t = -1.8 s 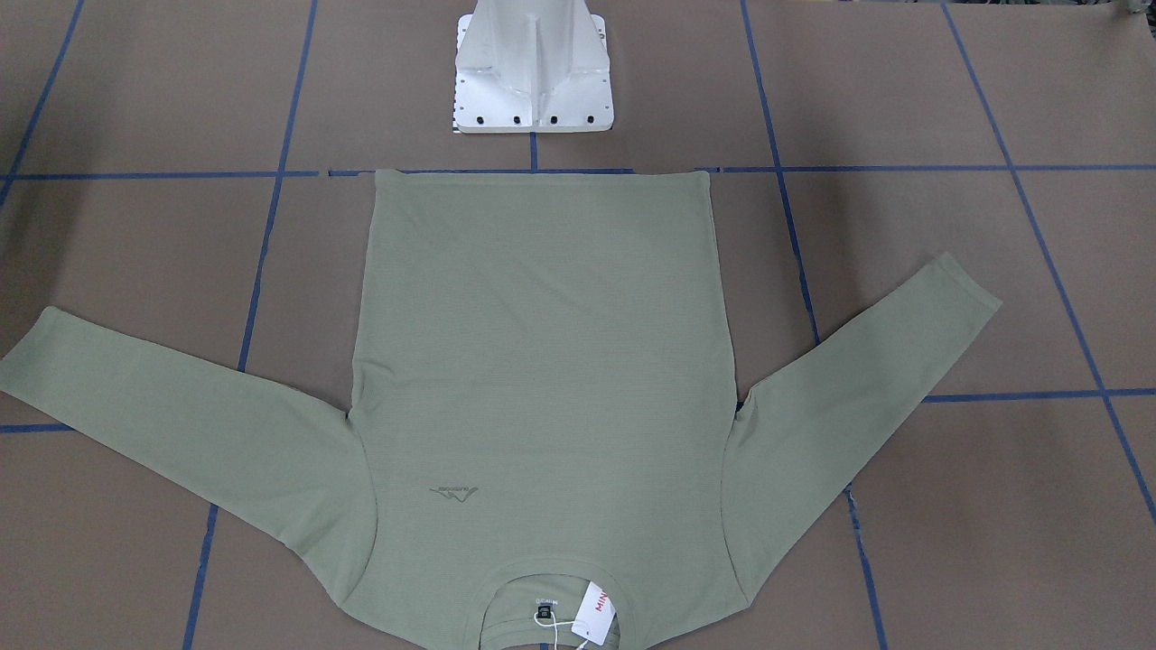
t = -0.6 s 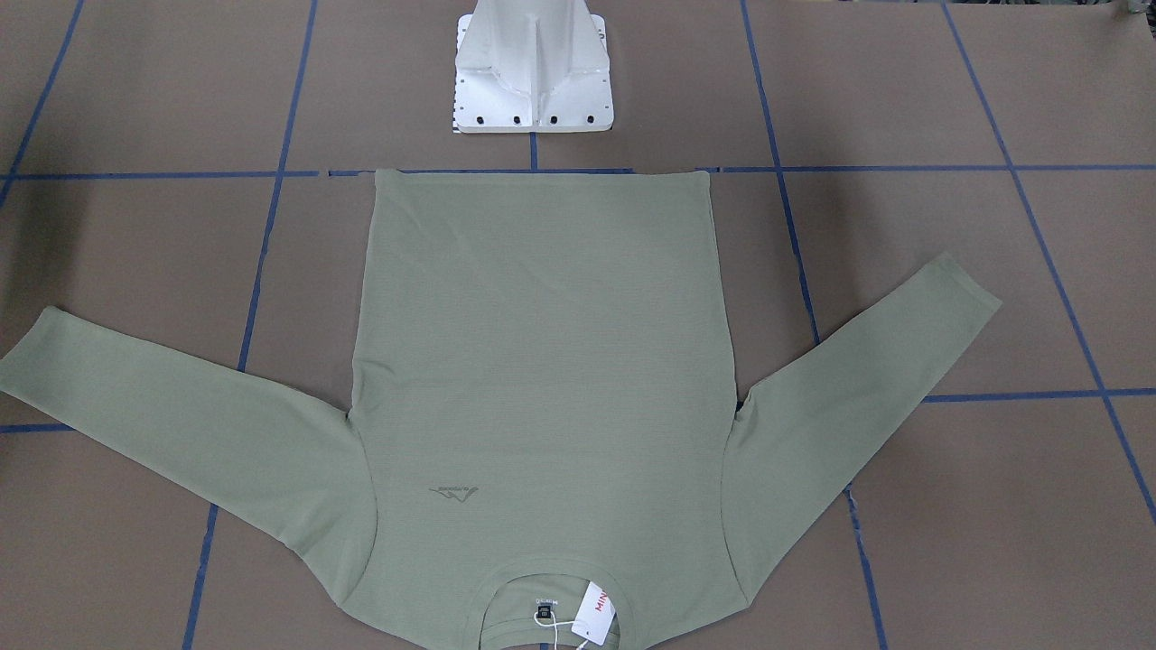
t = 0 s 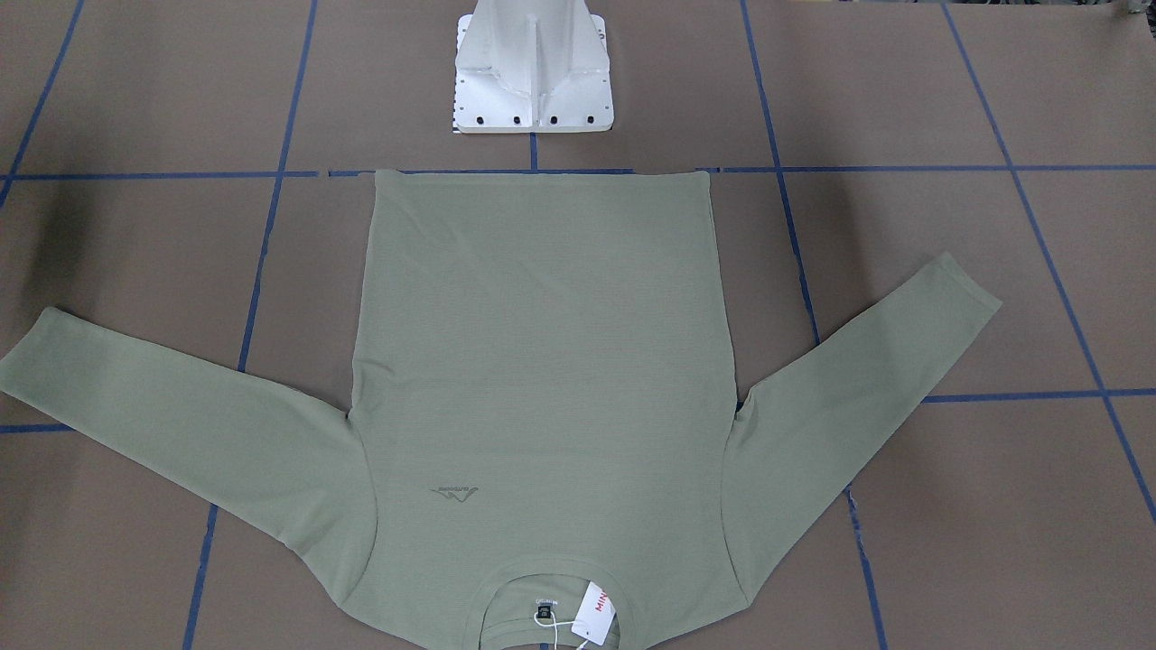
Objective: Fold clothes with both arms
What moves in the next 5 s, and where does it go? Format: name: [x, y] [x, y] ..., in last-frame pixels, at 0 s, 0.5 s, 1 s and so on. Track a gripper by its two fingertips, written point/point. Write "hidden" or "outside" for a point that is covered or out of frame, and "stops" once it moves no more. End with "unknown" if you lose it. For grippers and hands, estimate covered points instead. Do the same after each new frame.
green long-sleeved shirt: [520, 415] [520, 415] [520, 415] [520, 415] [520, 415] [521, 415] [522, 415] [529, 415] [540, 415] [568, 415] [580, 412]
robot's right gripper: outside [6, 381]/outside [25, 389]/outside [31, 388]/outside [28, 383]/outside [23, 382]/outside [15, 384]/[13, 385] [23, 349]/[21, 349] [133, 320]/[131, 320] [392, 363]/[390, 362] [581, 411]/[578, 411]

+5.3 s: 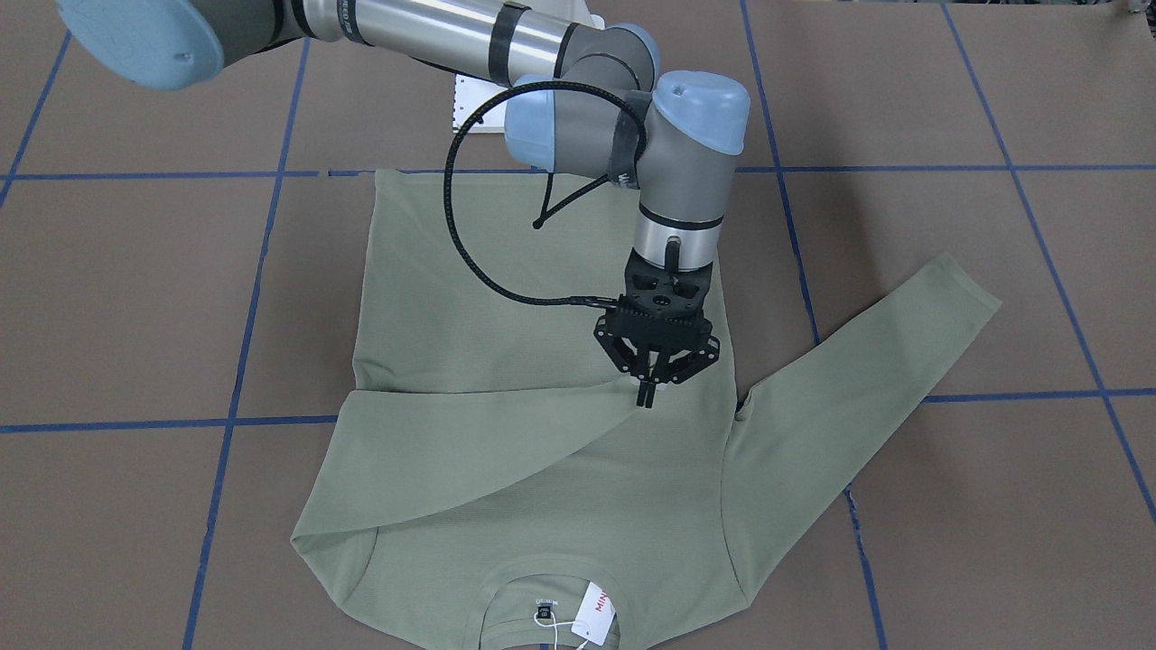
robot's left gripper: outside outside outside outside outside/[1114, 271] [1075, 296]/[1010, 269] [1001, 290]/[943, 263] [975, 286]/[925, 261] [965, 269]/[942, 258] [950, 261]/[948, 260] [956, 264]/[938, 255]
robot's right gripper: [643, 405]/[641, 405] [707, 400]/[705, 399] [739, 406]/[708, 402] [744, 394]/[657, 383] [543, 357]/[449, 361] [240, 328]/[143, 346] [113, 282]/[16, 297] [103, 278]/[5, 293] stops

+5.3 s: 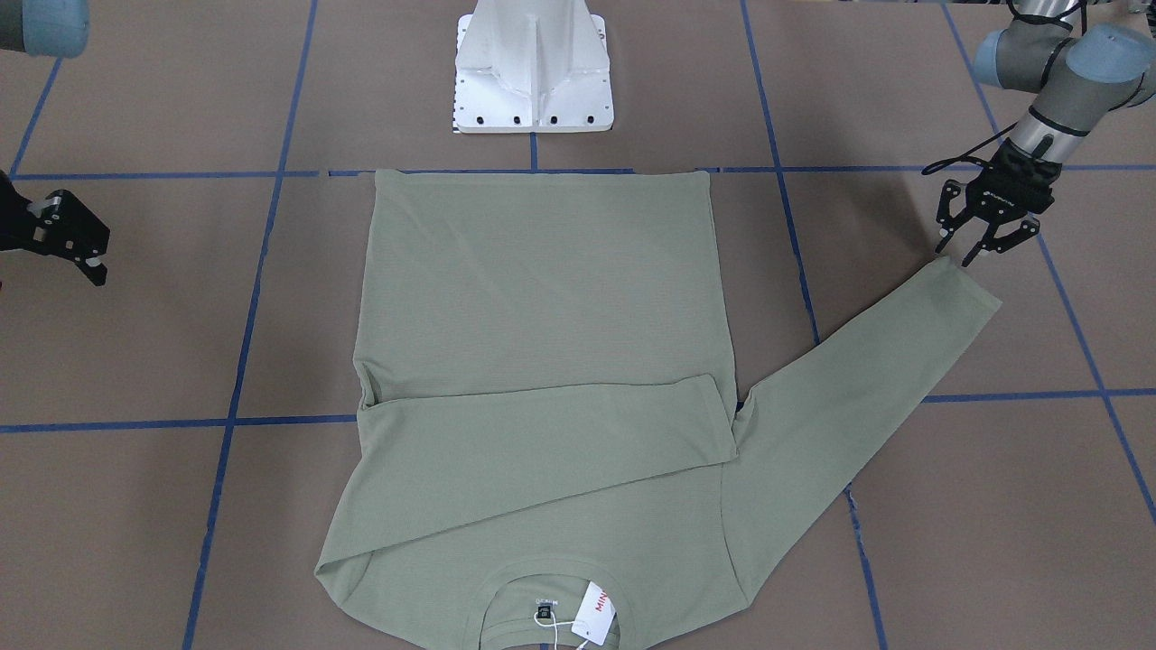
green long-sleeved shirt: [589, 410] [589, 410] [589, 410] [586, 411] [580, 413] [572, 415] [562, 414] [552, 412] stops
robot's left gripper: [959, 266]/[936, 254] [956, 266]/[932, 253] [946, 264]/[940, 261] [940, 272]/[940, 271] [953, 316]/[952, 316] [875, 387]/[875, 387] [652, 429]/[651, 429] [458, 407]/[457, 407] [415, 357]/[415, 357] [407, 344]/[395, 340] [454, 347]/[383, 320]
robot's right gripper: [101, 280]/[4, 293] [101, 280]/[3, 293] [100, 280]/[3, 293] [72, 279]/outside outside outside outside outside outside outside outside

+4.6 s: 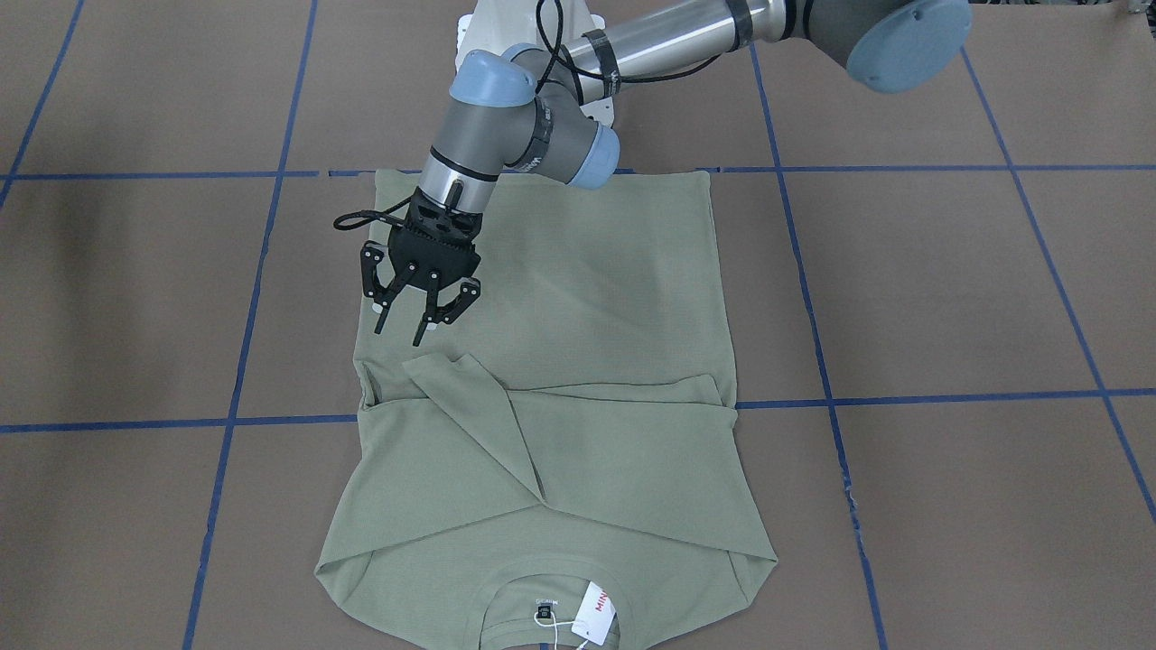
robot's left gripper: [409, 343]/[387, 336] [471, 351]/[399, 323] [642, 354]/[573, 320] [801, 363]/[732, 323] [859, 365]/[790, 323] stops
robot's right gripper: outside outside [154, 350]/[61, 387] [372, 369]/[291, 398] [498, 388]/[428, 407] [522, 392]/[462, 404] [516, 393]/[462, 404] [507, 397]/[470, 406] [490, 404]/[487, 404] [465, 431]/[465, 431] [413, 472]/[412, 473]

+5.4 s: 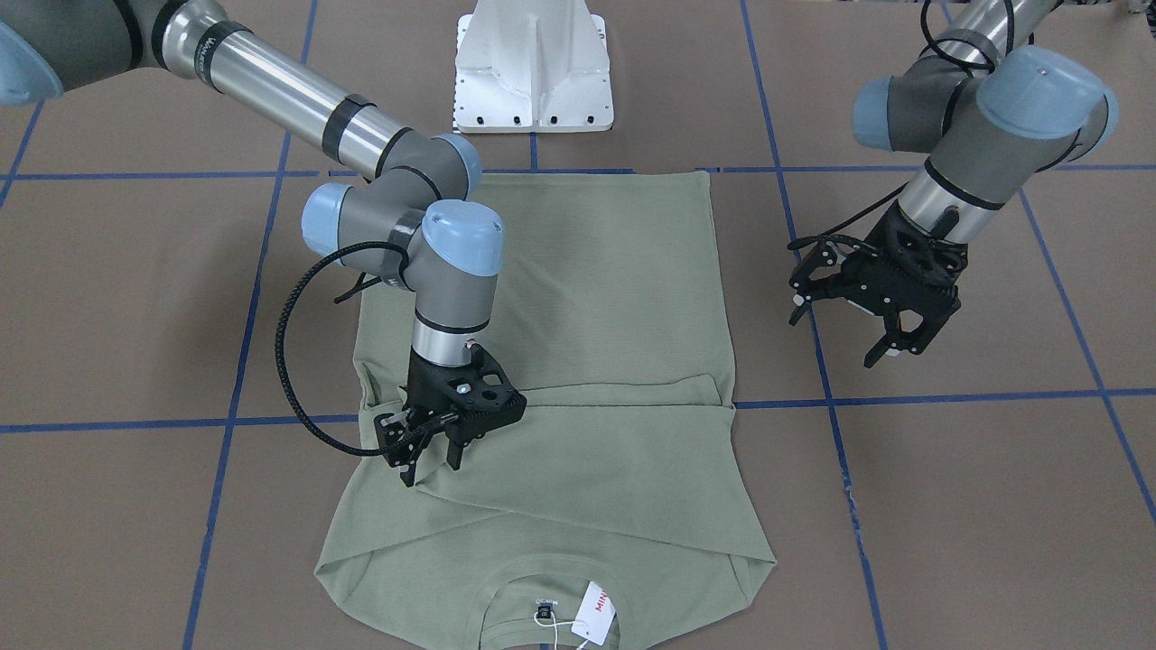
robot's left gripper: [863, 362]/[795, 323] [864, 363]/[796, 325] [865, 364]/[797, 325] [865, 364]/[797, 325] [865, 363]/[796, 325] [862, 361]/[794, 323] [861, 361]/[793, 323] [861, 359]/[792, 322] [869, 313]/[801, 284] [815, 232]/[760, 210] [747, 194]/[707, 185]
robot's right gripper: [449, 469]/[411, 483] [479, 449]/[418, 468] [473, 447]/[427, 462] [453, 455]/[447, 456] [429, 469]/[429, 469] [377, 491]/[376, 492] [350, 493]/[348, 494] [389, 460]/[346, 479] [408, 358]/[336, 375] [409, 236]/[348, 243] [383, 196]/[332, 202]

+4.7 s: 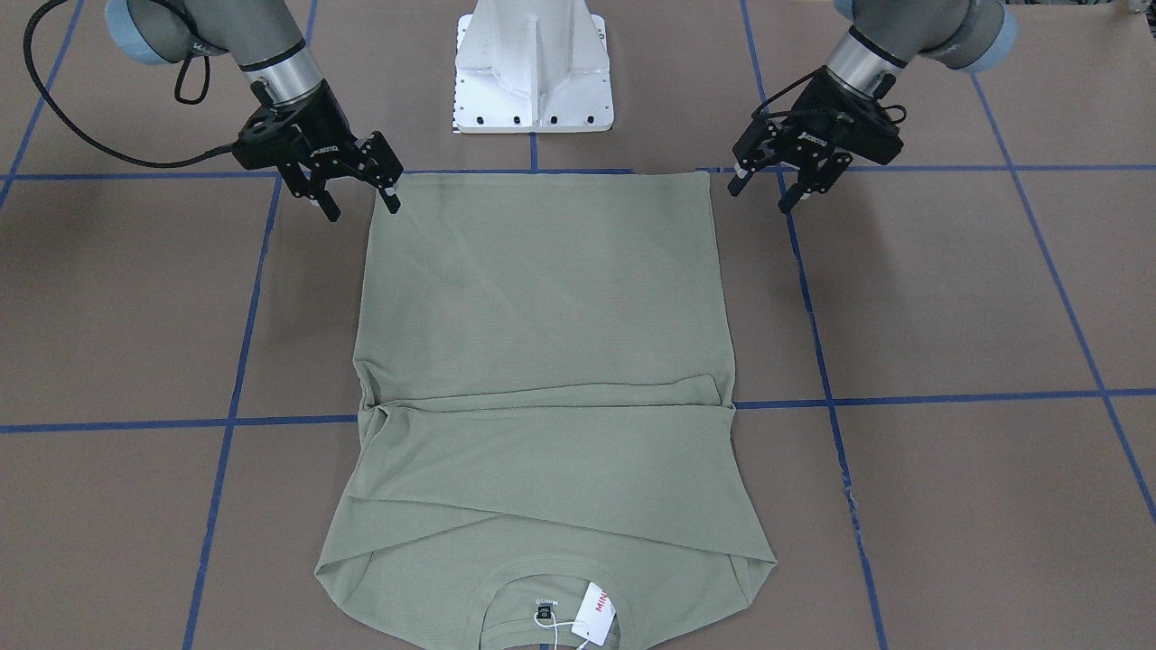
robot's left gripper: [778, 211]/[731, 195] [737, 189]/[702, 185] [720, 193]/[689, 191] [711, 190]/[681, 187] [698, 185]/[683, 184] [686, 178]/[684, 177] [676, 167]/[674, 167] stops
robot's right gripper: [395, 212]/[340, 220] [381, 195]/[332, 199] [381, 195]/[332, 198] [382, 193]/[333, 196] [386, 190]/[336, 194] [393, 187]/[348, 189] [396, 184]/[362, 180] [405, 183]/[375, 178] [403, 183]/[372, 178] [400, 183]/[369, 178] [390, 183]/[386, 182]

